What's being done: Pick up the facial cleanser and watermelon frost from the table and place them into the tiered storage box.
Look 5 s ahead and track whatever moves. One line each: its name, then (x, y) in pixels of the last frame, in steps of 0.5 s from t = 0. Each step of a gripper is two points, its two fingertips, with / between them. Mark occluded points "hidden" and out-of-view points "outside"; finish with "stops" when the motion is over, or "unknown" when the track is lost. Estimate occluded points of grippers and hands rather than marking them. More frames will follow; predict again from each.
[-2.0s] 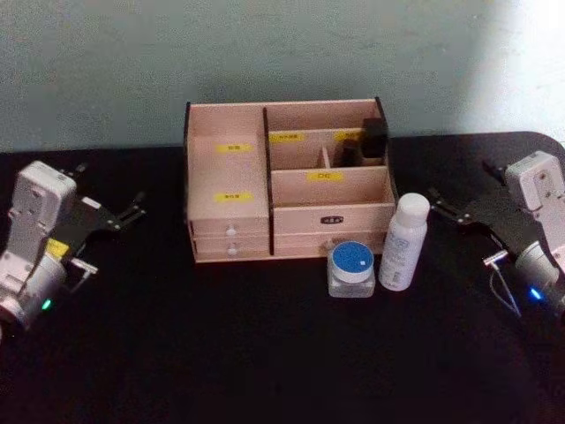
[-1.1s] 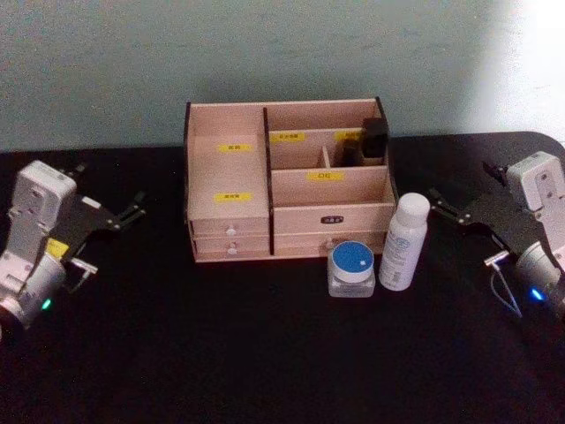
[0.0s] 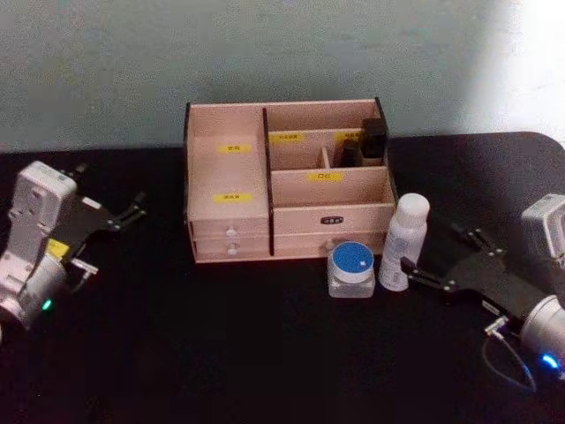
white bottle: (403, 243) (403, 243) (403, 243) (401, 244) (404, 220) (407, 191) (395, 155) (347, 119) (323, 107) (317, 115) (310, 123)
robot's right gripper: (406, 260)/(453, 228) (388, 243)/(434, 216) (381, 242)/(427, 215) (387, 237)/(420, 218) (390, 235)/(417, 219) (404, 204)/(432, 186) (385, 147)/(413, 129) (338, 112)/(364, 96) (313, 97)/(338, 82) (303, 98)/(327, 83) (293, 105)/(317, 90)

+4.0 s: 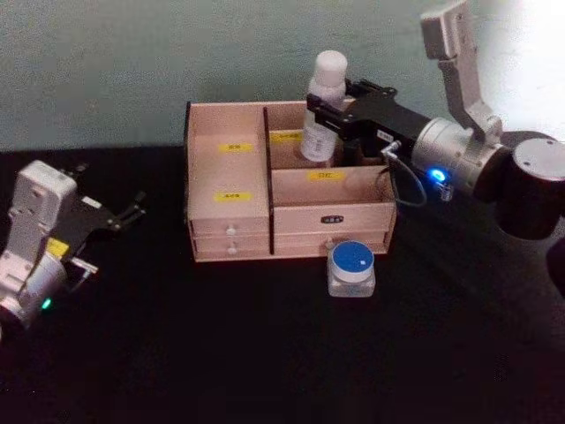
white bottle: (323, 107) (317, 115) (310, 123) (305, 133) (306, 141) stops
robot's right gripper: (313, 97)/(338, 82) (303, 98)/(327, 83) (293, 105)/(317, 90) (294, 126)/(317, 111) (295, 136)/(319, 121) (294, 137)/(321, 120) (289, 141)/(328, 116) (293, 139)/(333, 113) (322, 191)/(362, 159) (346, 255)/(384, 218) (354, 289)/(392, 252)

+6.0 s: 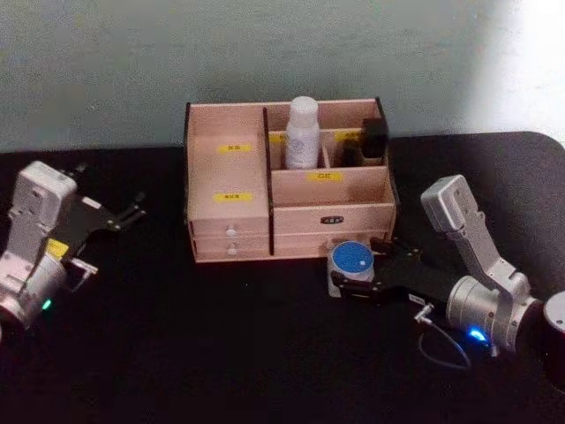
clear jar with blue lid: (351, 270) (351, 270) (351, 270) (351, 270) (348, 269) (344, 255) (325, 221) (297, 193) (269, 178) (241, 163) (240, 168)
robot's right gripper: (336, 274)/(374, 241) (331, 272)/(368, 240) (329, 274)/(366, 242) (331, 273)/(366, 242) (334, 268)/(361, 245) (332, 261)/(359, 236) (315, 222)/(341, 195) (275, 172)/(302, 144) (239, 148)/(265, 122) (225, 159)/(250, 136) (222, 168)/(247, 144)

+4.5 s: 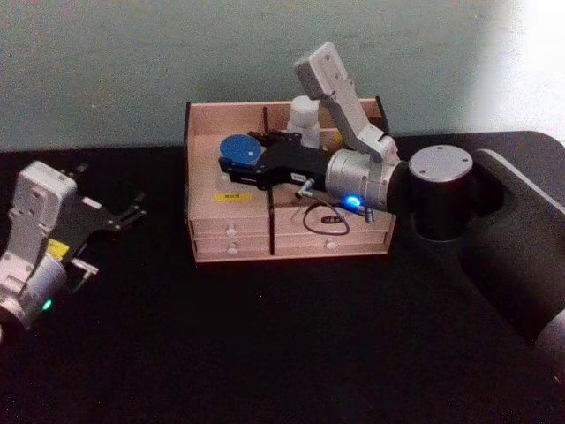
robot's right gripper: (225, 159)/(250, 136) (222, 168)/(247, 144) (221, 170)/(249, 143) (219, 172)/(253, 140) (222, 146)/(259, 113) (295, 98)/(340, 68) (399, 130)/(453, 110) (431, 192)/(484, 179) (428, 202)/(480, 189) stops

